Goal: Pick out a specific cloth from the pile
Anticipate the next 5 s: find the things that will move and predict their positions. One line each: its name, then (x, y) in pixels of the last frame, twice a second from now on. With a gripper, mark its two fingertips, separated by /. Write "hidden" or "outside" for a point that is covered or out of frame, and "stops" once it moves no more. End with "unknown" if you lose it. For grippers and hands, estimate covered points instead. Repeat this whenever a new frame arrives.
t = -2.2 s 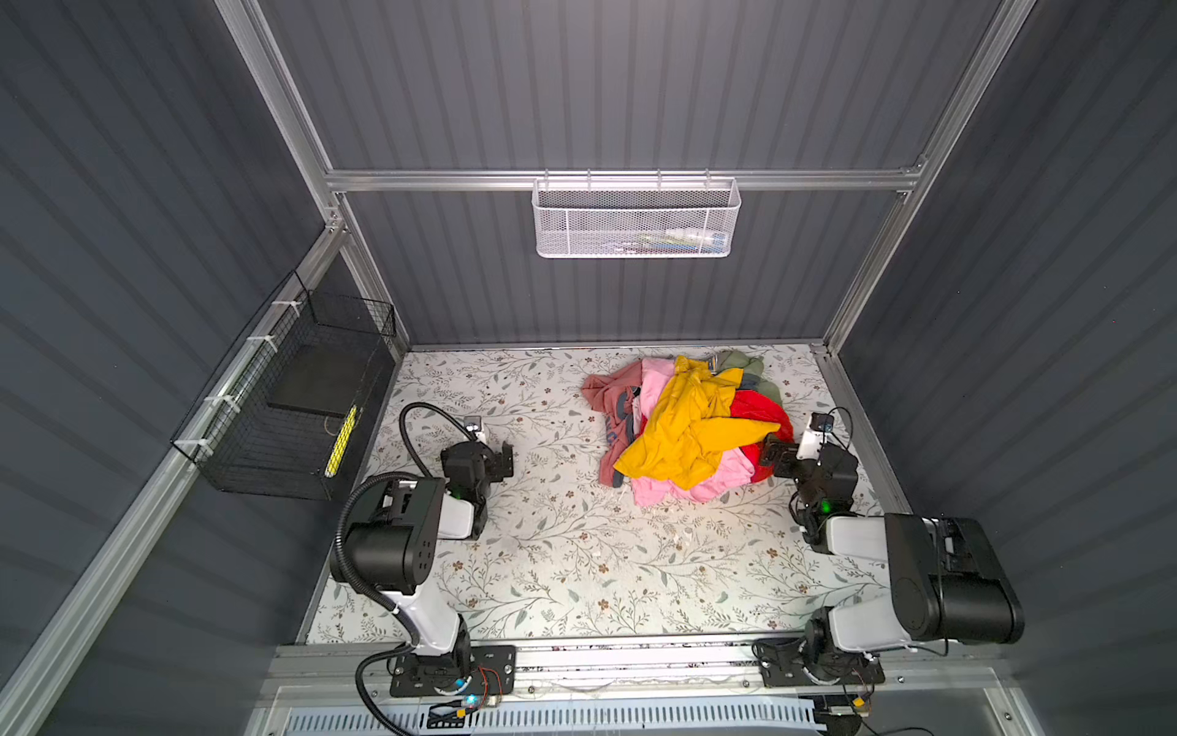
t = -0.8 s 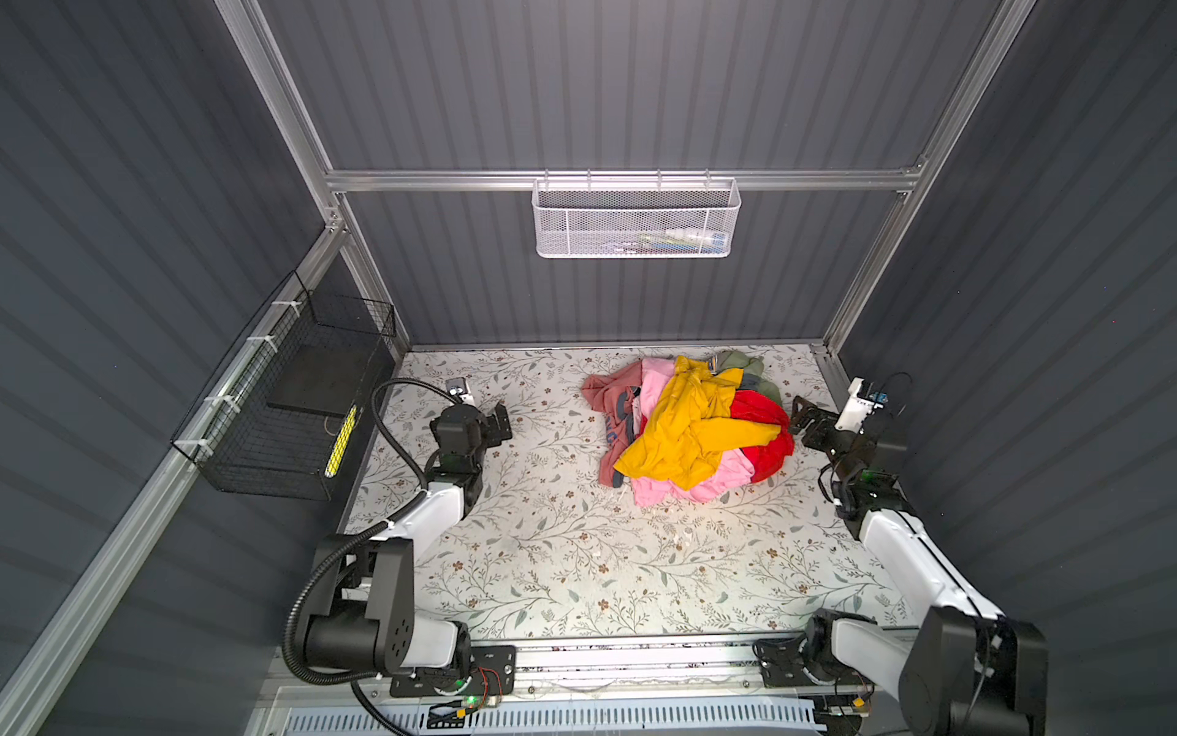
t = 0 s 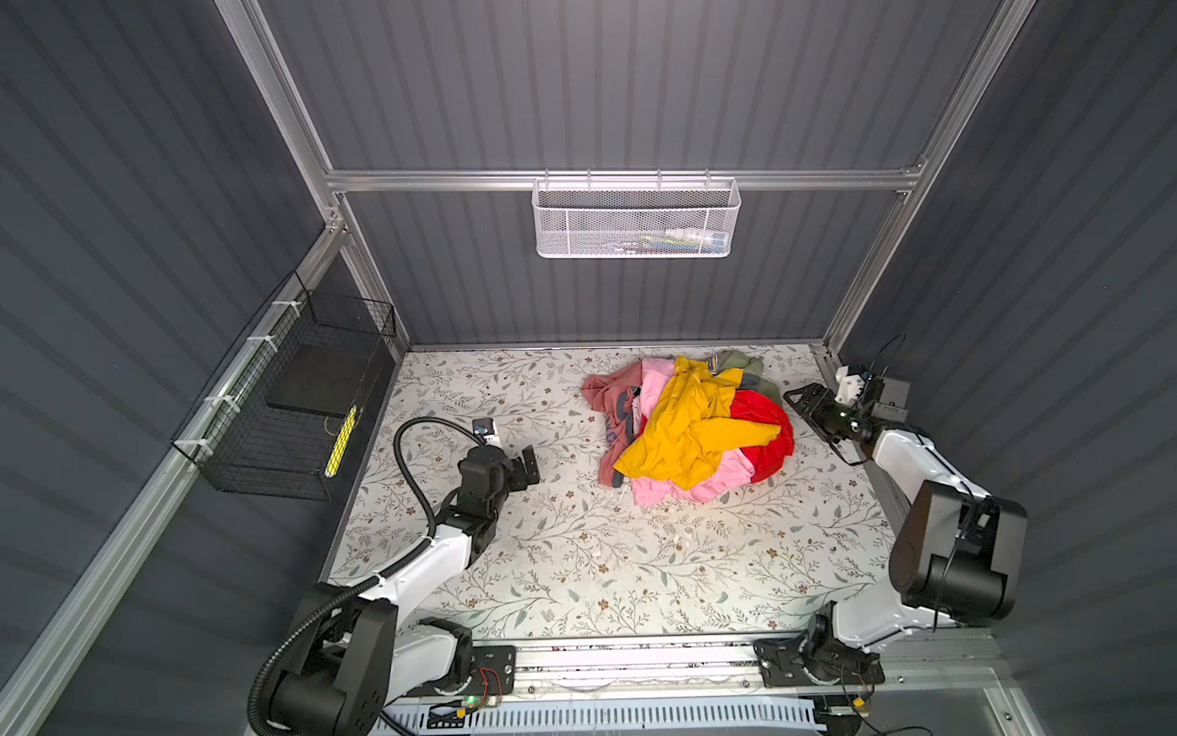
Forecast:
olive green cloth: (743, 375) (743, 375) (744, 375) (748, 372) (755, 364) (759, 354) (754, 351) (741, 357) (737, 374) (734, 391) (729, 388)
left gripper: (530, 445)/(513, 454) (531, 455)/(515, 462) (534, 457)/(517, 462) (536, 454)/(519, 461) (540, 455)/(523, 462) (548, 458)/(531, 464) (578, 445)/(563, 449) (633, 412)/(620, 412) (680, 403)/(667, 397) (723, 392)/(711, 382) (705, 370)/(696, 362)
right gripper: (785, 397)/(806, 385) (762, 379)/(779, 365) (745, 367)/(758, 353) (747, 359)/(758, 349) (754, 346)/(763, 336) (761, 330)/(768, 318) (754, 316)/(762, 302) (739, 309)/(748, 293) (733, 337)/(741, 322) (725, 364)/(733, 351) (731, 399)/(736, 380)

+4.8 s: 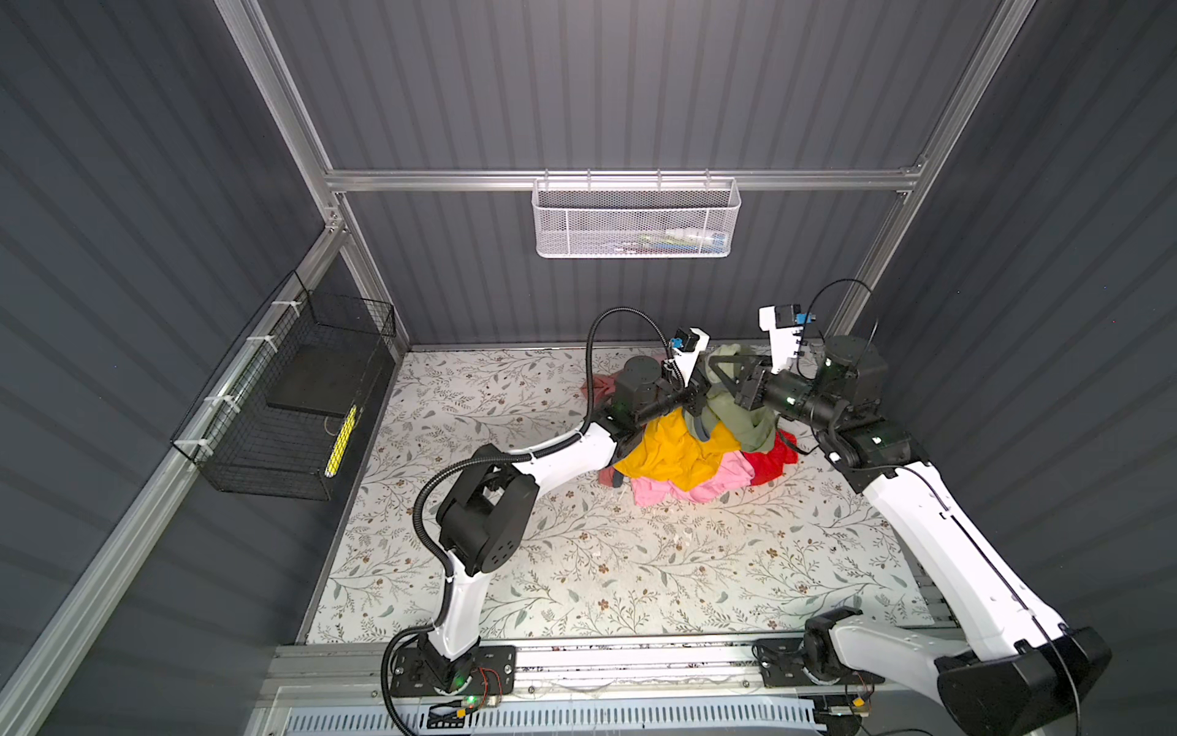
olive green cloth: (734, 399) (723, 375) (699, 374) (600, 367) (506, 385) (518, 435) (527, 459) (528, 473) stops
left gripper: (710, 379)/(701, 372) (699, 361)/(690, 351) (677, 355)/(668, 346) (589, 352)/(577, 347) (533, 373)/(516, 371) (539, 400)/(523, 398) (537, 432)/(523, 430) (526, 464)/(514, 461) (532, 473)/(521, 467) (537, 471)/(526, 460) (560, 467)/(545, 455)
right gripper: (717, 377)/(725, 359) (747, 425)/(748, 405) (747, 462)/(750, 442) (752, 472)/(760, 450) (751, 467)/(759, 446) (747, 463)/(755, 442) (755, 462)/(762, 440) stops

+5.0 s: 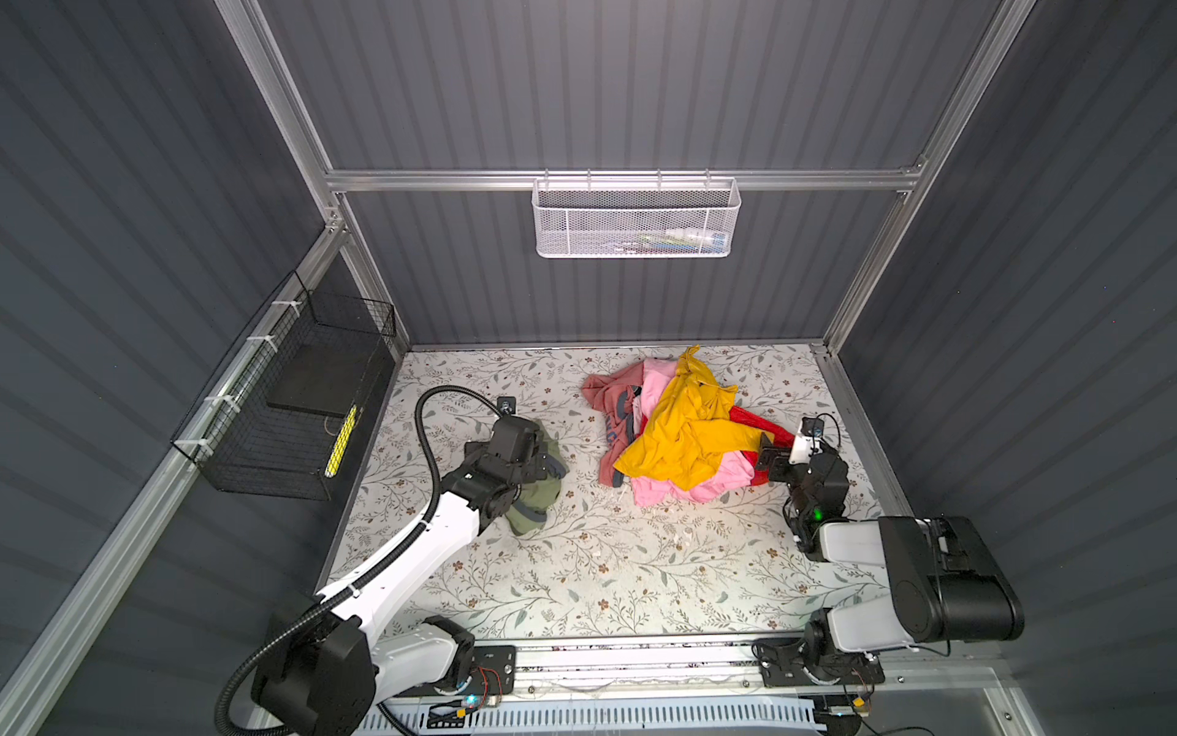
olive green cloth: (528, 477) (528, 478) (524, 477) (522, 463) (509, 433) (504, 419) stops
left gripper: (561, 467)/(546, 454) (544, 466)/(530, 462) (543, 479)/(528, 474) (539, 474)/(525, 470) (523, 444)/(509, 440) (519, 431)/(504, 429) (519, 431)/(502, 429) (509, 429)/(491, 432) (515, 447)/(493, 449) stops

